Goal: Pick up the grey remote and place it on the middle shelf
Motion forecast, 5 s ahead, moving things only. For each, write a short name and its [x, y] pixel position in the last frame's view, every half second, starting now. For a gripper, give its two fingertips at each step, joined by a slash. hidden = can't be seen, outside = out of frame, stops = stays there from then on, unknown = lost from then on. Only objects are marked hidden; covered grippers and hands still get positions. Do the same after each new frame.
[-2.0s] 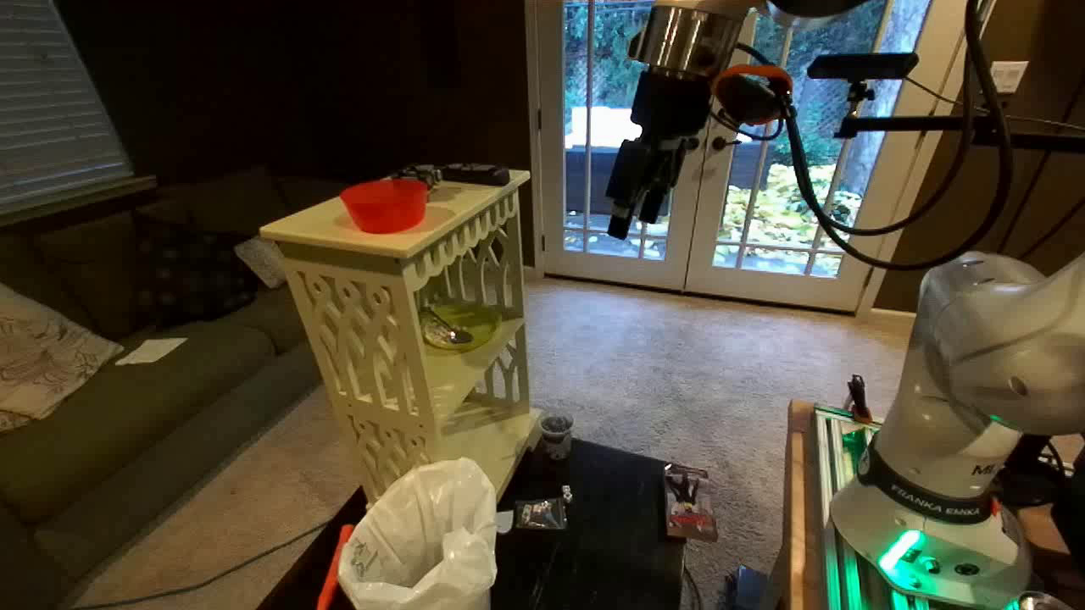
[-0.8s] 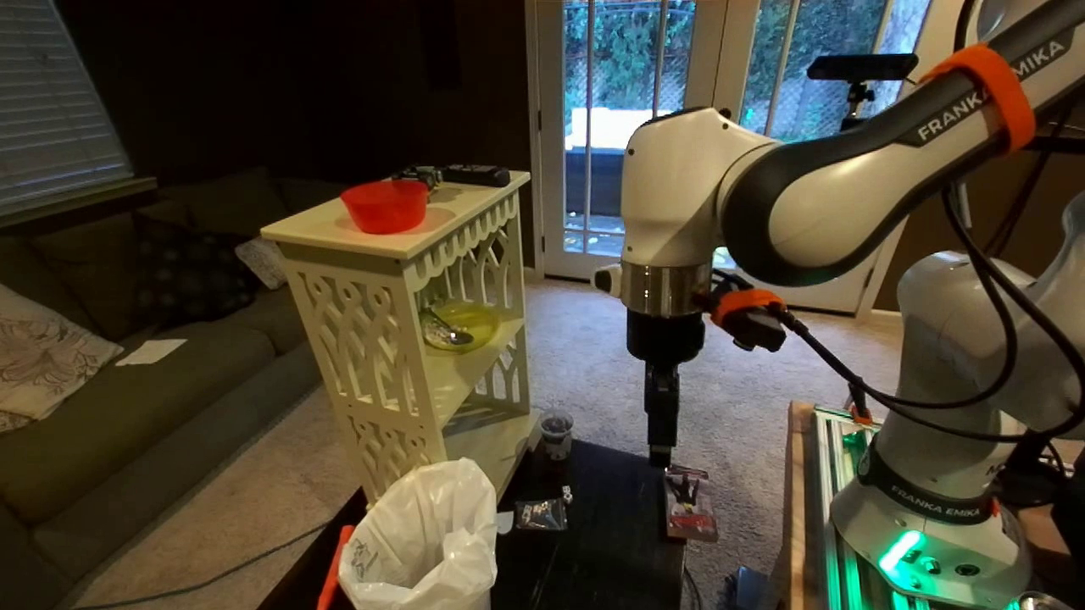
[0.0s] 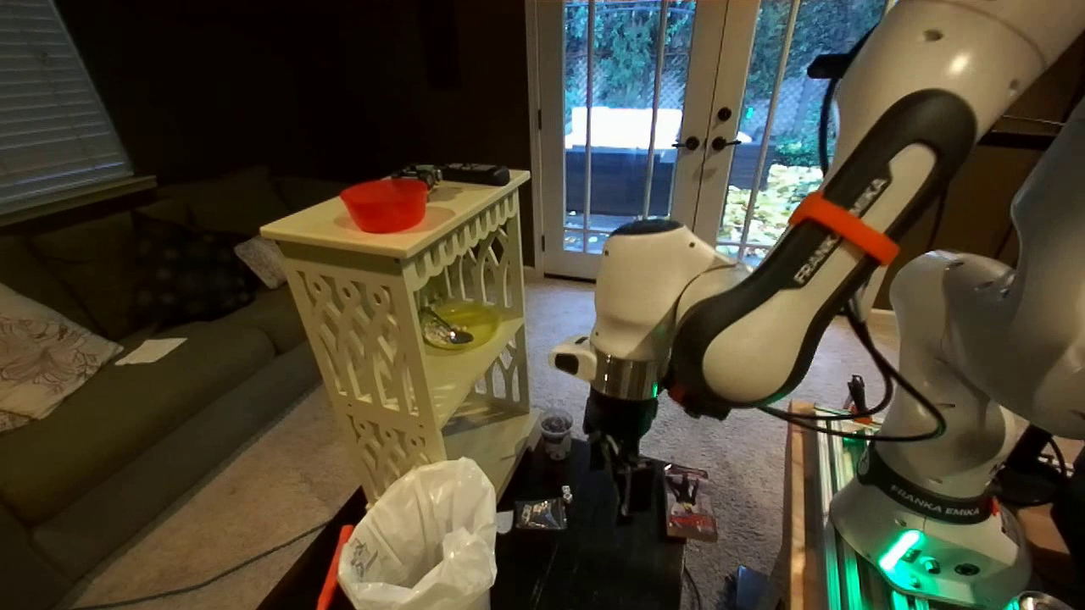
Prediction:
gripper: [596, 465]/[620, 515] [585, 546]/[622, 599] [560, 545]/[599, 595] [550, 552]/[579, 594] [585, 583]/outside [574, 588]/outside [548, 600]/outside [536, 595]/outside [533, 598]/outside outside outside

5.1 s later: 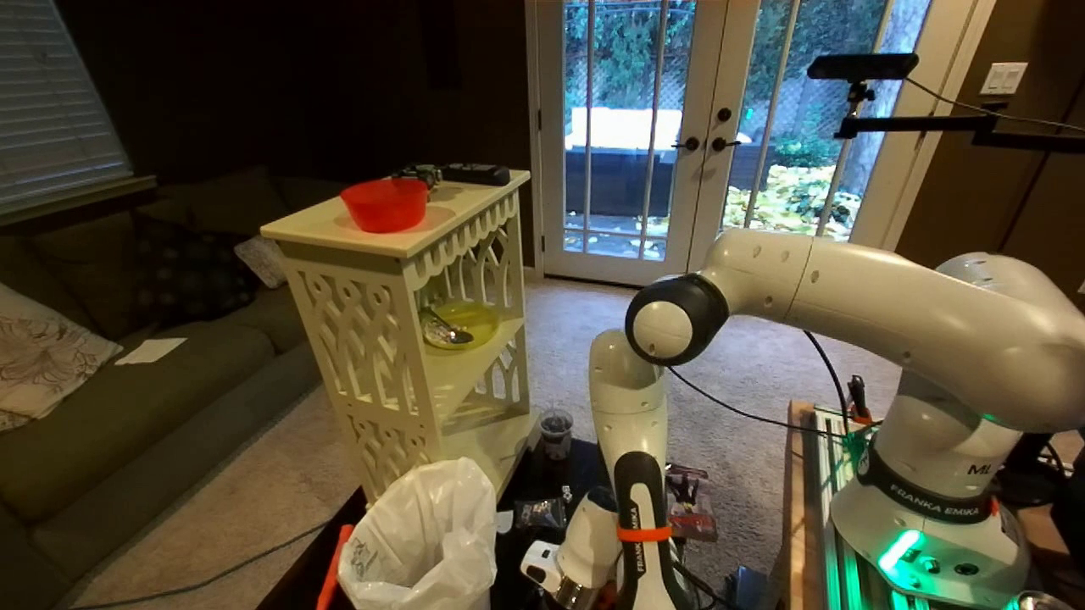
grey remote control: hidden hidden hidden hidden hidden hidden hidden [539, 560] [543, 501] [545, 442] [527, 390]
gripper: outside outside outside outside outside [554, 608]/outside [578, 573]/[580, 598] [574, 554]/[571, 577] [591, 485]/[581, 502] [577, 463]/[563, 478] [560, 414]/[545, 427]

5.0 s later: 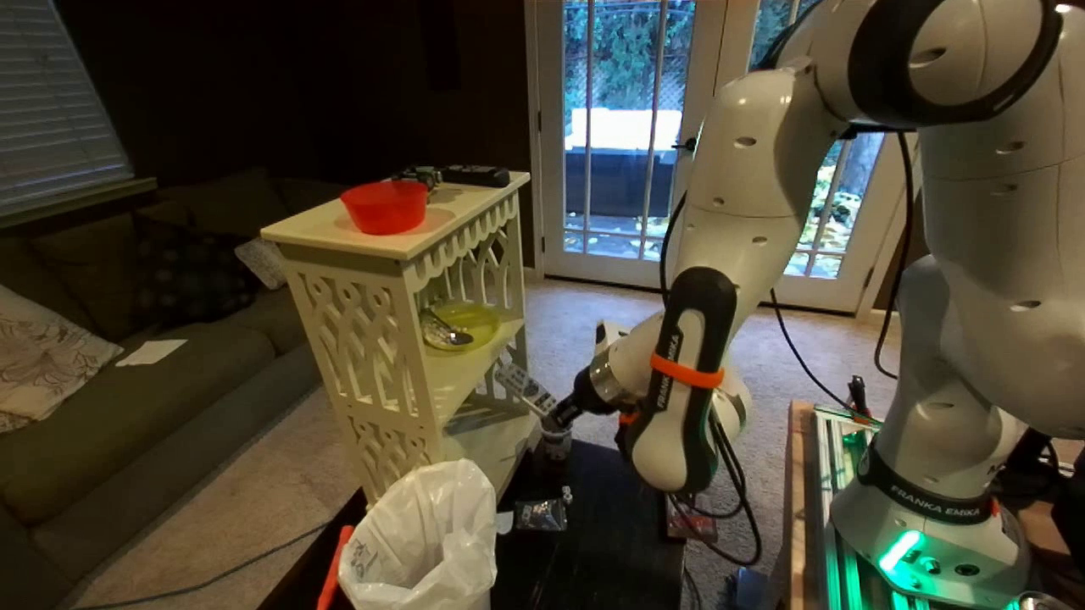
grey remote control: [527, 390] [489, 342] [486, 345] [485, 352] [443, 329] [446, 335] [433, 341] [424, 353] [422, 368] stops
gripper: [560, 414]/[545, 427] [527, 354]/[516, 370] [522, 354]/[513, 370] [527, 360]/[520, 374] [480, 336]/[470, 345] [489, 345]/[477, 354] [473, 350]/[461, 361] [467, 356]/[456, 367] [463, 360]/[445, 377] [477, 343]/[459, 366] [540, 346]/[538, 375]

